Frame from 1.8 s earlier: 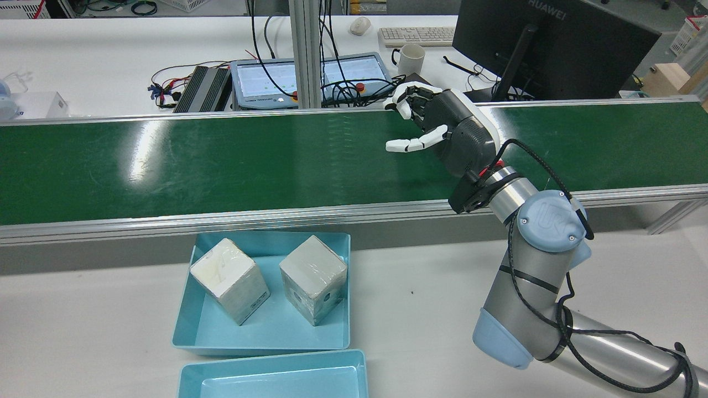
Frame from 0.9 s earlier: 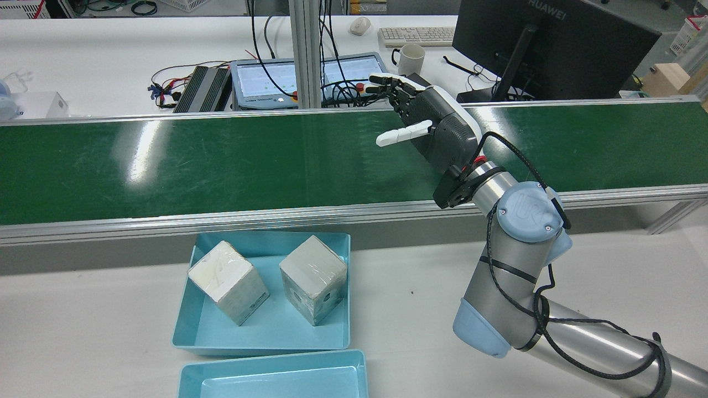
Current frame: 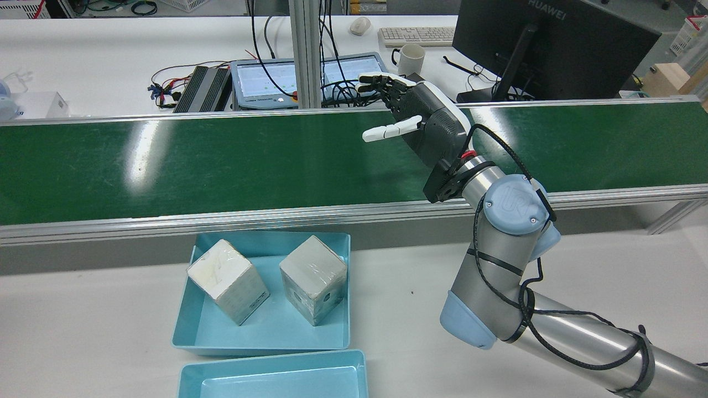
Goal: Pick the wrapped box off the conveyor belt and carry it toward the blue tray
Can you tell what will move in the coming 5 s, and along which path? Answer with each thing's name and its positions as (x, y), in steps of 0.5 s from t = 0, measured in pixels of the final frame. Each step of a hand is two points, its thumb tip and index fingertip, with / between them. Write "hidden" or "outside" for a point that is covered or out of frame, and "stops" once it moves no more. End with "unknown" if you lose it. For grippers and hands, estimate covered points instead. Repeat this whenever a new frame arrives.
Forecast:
white plastic-wrapped box: hidden hidden hidden (6, 164) (12, 156) (23, 149) (36, 143) (53, 141) (73, 140) (96, 139) (118, 138)
black and white five-fingered robot hand: (364, 136)/(357, 88) (358, 132)/(354, 86) (355, 133)/(348, 83) (372, 107)/(341, 79) (361, 126)/(337, 84) (357, 133)/(336, 86) (355, 135)/(335, 87) (342, 137)/(329, 84) (326, 136)/(323, 82) (323, 132)/(320, 81) (319, 131)/(314, 82)

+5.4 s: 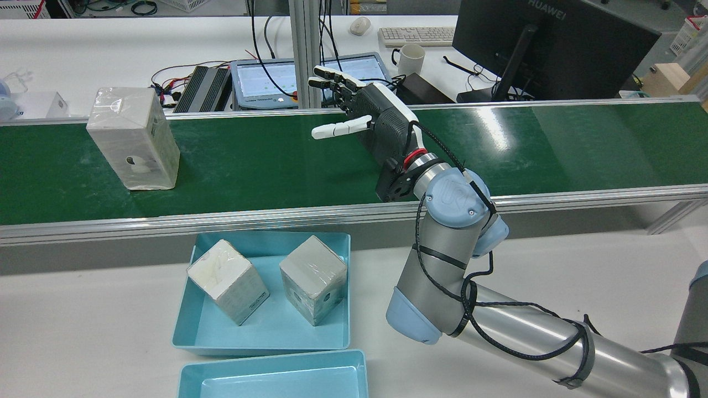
white plastic-wrapped box: (134, 137) (156, 136) (178, 135) (201, 135) (224, 134) (247, 133) (267, 132) (288, 132) (290, 131) (292, 130) (278, 162)
black and white five-fingered robot hand: (312, 133)/(309, 83) (297, 135)/(296, 82) (293, 137)/(292, 84) (290, 144)/(286, 93) (292, 148)/(288, 95) (293, 152)/(291, 97) (289, 153)/(290, 97) (284, 154)/(290, 97) (287, 157)/(290, 94) (290, 160)/(291, 90) (278, 196)/(274, 117)

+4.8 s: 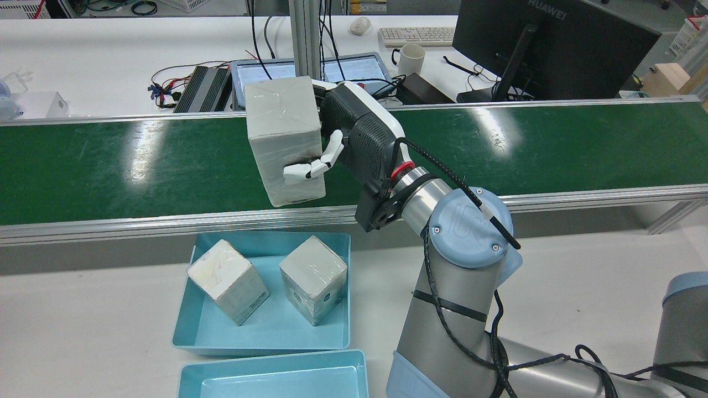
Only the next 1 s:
white plastic-wrapped box: (285, 140) (261, 212) (287, 244)
black and white five-fingered robot hand: (284, 174)/(284, 97) (263, 248)/(251, 164) (281, 266)/(267, 193)

